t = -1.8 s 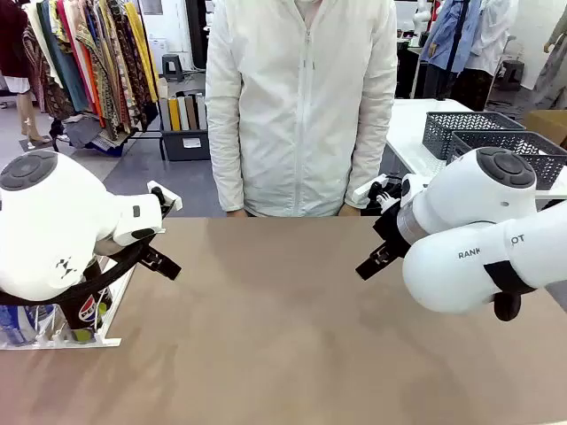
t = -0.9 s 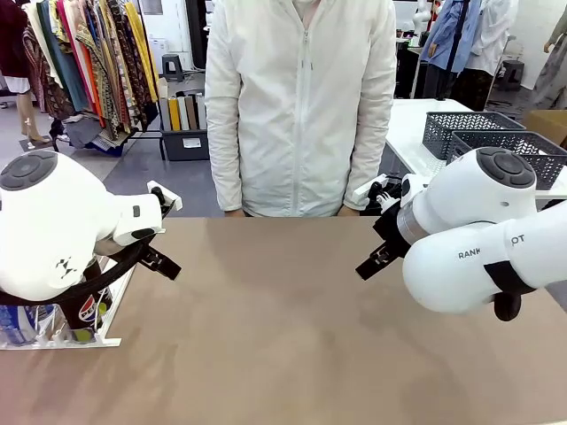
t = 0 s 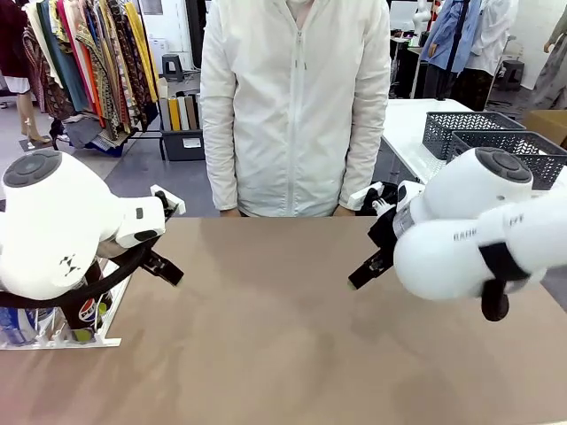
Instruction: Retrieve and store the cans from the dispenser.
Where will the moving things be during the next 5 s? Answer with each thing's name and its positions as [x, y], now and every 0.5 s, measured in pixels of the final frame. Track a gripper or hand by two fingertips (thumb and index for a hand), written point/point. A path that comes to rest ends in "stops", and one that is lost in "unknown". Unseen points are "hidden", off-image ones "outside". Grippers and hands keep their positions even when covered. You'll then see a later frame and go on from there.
dark gray plastic basket: [508, 160] [508, 160] [508, 160] [508, 160] [514, 165] [499, 200] [450, 258] [455, 268] stops
hand on the left: [241, 229]/[235, 238] [247, 230]/[241, 239] [333, 213]/[328, 222] [424, 178]/[426, 192] [481, 148]/[497, 164] [448, 169]/[461, 185] [386, 199]/[383, 222] [370, 205]/[367, 227] [283, 209]/[277, 218] [240, 225]/[234, 234] [236, 227]/[230, 236]
hand on the right: [333, 225]/[338, 235] [336, 215]/[342, 224] [380, 184]/[390, 188] [425, 151]/[436, 149] [457, 135]/[467, 129] [459, 160]/[474, 157] [450, 199]/[466, 200] [439, 207]/[448, 207] [359, 210]/[365, 217] [336, 218]/[341, 227] [333, 224]/[339, 233]
robot's left gripper: [180, 286]/[151, 268] [184, 235]/[160, 245] outside/[1, 198] outside outside outside outside outside outside [11, 279]/outside [20, 296]/outside
robot's right gripper: [388, 279]/[358, 296] [398, 269]/[379, 255] [550, 205]/outside outside stops

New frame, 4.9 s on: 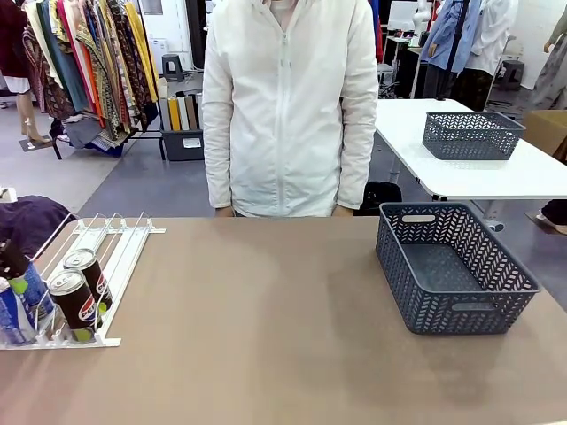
blue drink can: [12, 310] [12, 310] [11, 310] [10, 307] [6, 293] [2, 260] hidden hidden [114, 182] [196, 232] [298, 294]
blue drink can: [28, 286] [28, 286] [28, 286] [28, 286] [28, 286] [18, 302] [12, 310] stops
hand on the left: [236, 227]/[229, 236] [237, 229]/[231, 237] [238, 230]/[232, 239] [242, 231]/[236, 240] [256, 227]/[250, 236] [276, 224]/[270, 234] [275, 223]/[269, 233] [269, 227]/[263, 236] stops
hand on the right: [332, 225]/[338, 234] [339, 221]/[344, 228] [345, 217]/[351, 222] [351, 214]/[357, 219] [356, 219]/[362, 226] [367, 223]/[373, 232] [370, 220]/[375, 230] [364, 224]/[369, 234] stops
robot's left gripper: [18, 294]/outside [20, 297]/outside [18, 299]/outside [11, 304]/outside [10, 298]/outside outside outside outside [61, 177]/[32, 178] [267, 221]/[244, 213] [307, 292]/[286, 277]

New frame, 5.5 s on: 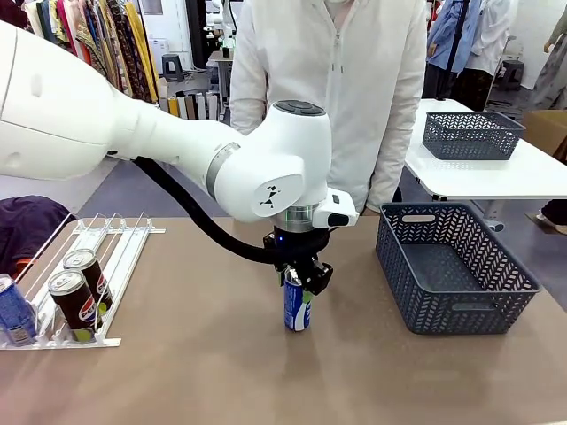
blue drink can: [298, 299] [299, 301] [299, 301] [322, 280] [346, 260] [394, 243] [443, 237] stops
hand on the left: outside outside outside outside outside [392, 215]/[396, 237] [438, 207]/[442, 223] [402, 197]/[399, 213] [358, 204]/[354, 217] [315, 211]/[310, 221] [284, 216]/[278, 224]
hand on the right: [360, 225]/[365, 235] [360, 225]/[365, 235] [359, 226]/[364, 236] [362, 223]/[367, 232] [364, 220]/[370, 229] [367, 219]/[372, 228] [369, 219]/[374, 228] outside outside outside outside
robot's left gripper: [307, 301]/[287, 286] [313, 300]/[284, 278] [318, 269]/[284, 245] [252, 178]/[223, 180] [58, 146]/[54, 178] outside/[8, 216] [7, 167]/[14, 204] [5, 168]/[13, 205] [25, 196]/[5, 224] outside outside

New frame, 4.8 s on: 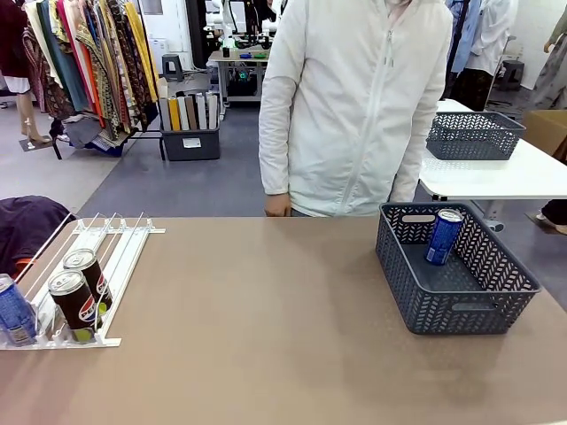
blue drink can: [12, 310] [12, 310] [12, 310] [12, 310] [12, 310] [12, 311] [11, 310] [7, 284] [1, 245] [0, 236] [35, 194]
hand on the left: [289, 215]/[283, 223] [276, 217]/[270, 226] [258, 221]/[252, 230] [251, 226]/[245, 235] [251, 227]/[245, 236] stops
robot's left gripper: outside outside [13, 280]/outside [30, 295]/outside [30, 294]/outside [22, 300]/outside [17, 303]/outside [9, 277]/outside outside outside [4, 187]/outside

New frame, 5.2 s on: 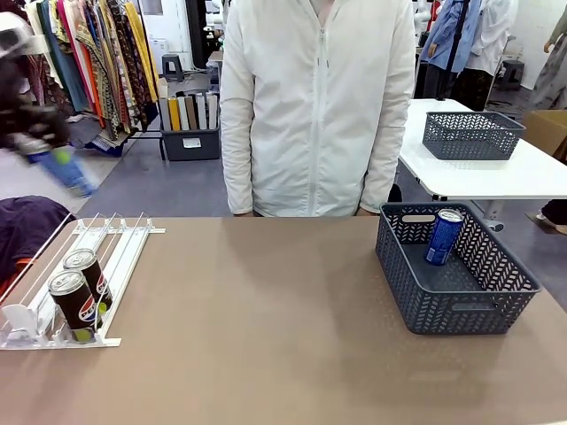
blue drink can: [58, 167] [245, 217] [280, 270] [282, 278] [280, 278] [280, 278] [280, 278] [290, 269] [347, 229] [412, 219] [409, 234]
hand on the left: [254, 230]/[248, 239] outside outside [257, 232]/[251, 241] [257, 232]/[251, 241] [277, 214]/[275, 224] [296, 213]/[296, 225] [301, 239]/[297, 254] [357, 198]/[345, 222] [431, 194]/[421, 216] [407, 197]/[401, 213]
hand on the right: [355, 226]/[361, 235] [357, 227]/[362, 236] [359, 227]/[364, 236] [360, 227]/[365, 236] [360, 227]/[365, 236] [359, 227]/[364, 236] [359, 224]/[365, 233] [364, 219]/[369, 228] [370, 220]/[376, 228] outside outside
robot's left gripper: [78, 161]/[49, 162] [248, 215]/[228, 207] [288, 283]/[271, 269] [286, 280]/[269, 267] [291, 276]/[267, 258] [273, 200]/[242, 188] [101, 129]/[83, 150] [3, 182]/[4, 216] [3, 181]/[4, 215] [2, 181]/[3, 215] [11, 185]/[4, 216]

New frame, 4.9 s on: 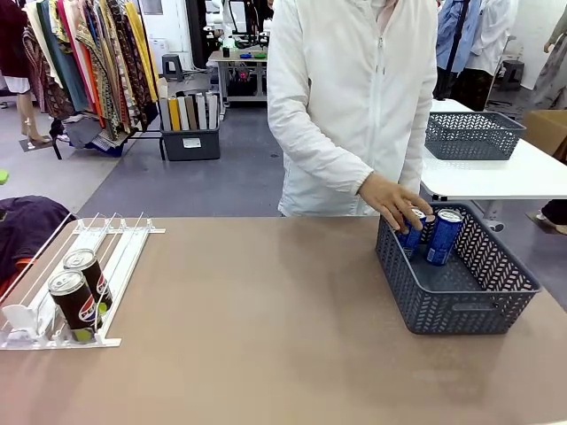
dark gray plastic basket: [455, 268] [455, 268] [455, 268] [455, 268] [455, 268] [459, 260] [484, 221] [509, 182] [508, 174] [506, 167] [506, 162]
blue drink can: [444, 237] [444, 237] [444, 237] [444, 237] [444, 237] [447, 231] [464, 198] [480, 165] [480, 160] [480, 154] [480, 151]
blue drink can: [409, 234] [409, 234] [409, 234] [409, 234] [409, 234] [415, 228] [441, 200] [468, 172] [473, 167] [477, 162] [480, 159]
black Pepsi can: [76, 306] [76, 306] [76, 306] [76, 306] [76, 306] [76, 306] [76, 306] [76, 306] [68, 296] [60, 286] [55, 280]
hand on the left: [431, 212]/[421, 228] [327, 200]/[324, 209] [287, 212]/[282, 219] [289, 214]/[282, 222] [328, 211]/[320, 223] [395, 196]/[384, 222] [426, 178]/[428, 202] [457, 161]/[472, 181] [423, 180]/[431, 195] [390, 198]/[390, 209] [369, 209]/[365, 218]
hand on the right: outside outside outside outside [408, 212]/[419, 221] [446, 195]/[476, 206] [448, 172]/[468, 176] [450, 149]/[460, 146] [423, 174]/[432, 173] [396, 198]/[404, 200] [379, 213]/[387, 216]
robot's left gripper: [5, 182]/[3, 215] [43, 212]/[0, 228] [33, 257]/outside [33, 260]/outside [89, 255]/[33, 259] [92, 279]/[36, 282] [93, 290]/[41, 295] [98, 290]/[48, 298] [92, 295]/[58, 300] [90, 292]/[56, 297] [46, 244]/[4, 249]

